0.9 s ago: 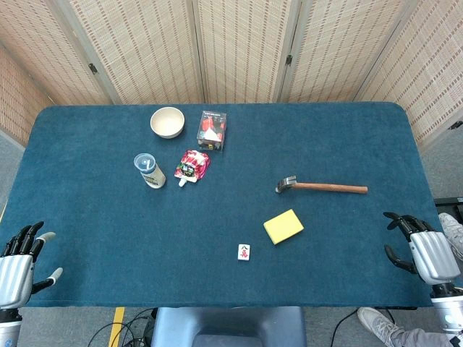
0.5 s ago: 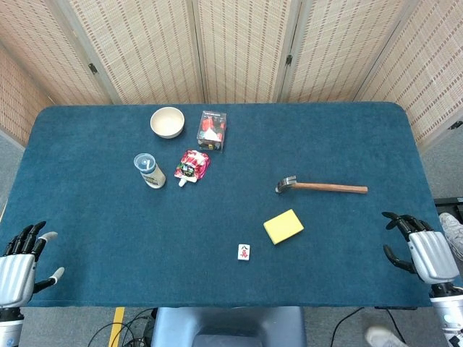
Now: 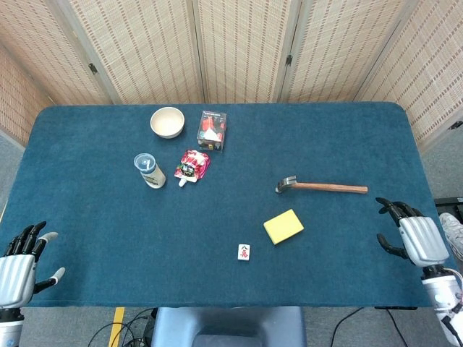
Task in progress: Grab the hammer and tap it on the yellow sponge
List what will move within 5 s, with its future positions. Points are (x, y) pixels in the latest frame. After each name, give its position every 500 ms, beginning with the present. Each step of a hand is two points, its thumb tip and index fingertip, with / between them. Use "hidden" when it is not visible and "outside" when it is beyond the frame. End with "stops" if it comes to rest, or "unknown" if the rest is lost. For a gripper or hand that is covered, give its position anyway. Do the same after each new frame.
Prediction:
wooden-handled claw hammer: (320, 186) (320, 186) (320, 186) (320, 186) (320, 186) (321, 186) (322, 187) (328, 185) (336, 187) (336, 202) (334, 218)
left robot hand: (64, 269)/(57, 234) (54, 274)/(46, 239) (52, 276)/(43, 240) (51, 275)/(43, 241) (50, 275)/(40, 241) stops
right robot hand: (378, 235)/(376, 199) (332, 205)/(323, 171) (312, 195)/(303, 170) (302, 192)/(296, 173) (301, 192)/(295, 175) (301, 192)/(296, 177) (302, 192)/(298, 177) (304, 189)/(301, 177) (308, 192)/(304, 180) (307, 209)/(302, 198) (305, 226)/(300, 214)

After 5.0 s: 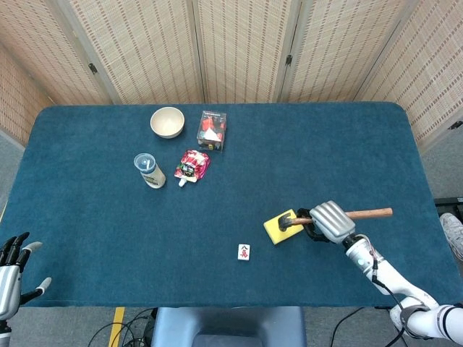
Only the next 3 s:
wooden-handled claw hammer: (334, 218) (330, 217) (326, 213) (334, 207) (337, 198) (330, 193) (325, 196)
right robot hand: (305, 226)/(300, 214) (302, 226)/(296, 213) (297, 220)/(292, 209) (306, 211)/(301, 200) (311, 201)/(306, 190) (313, 192)/(311, 171) (320, 189)/(320, 155)

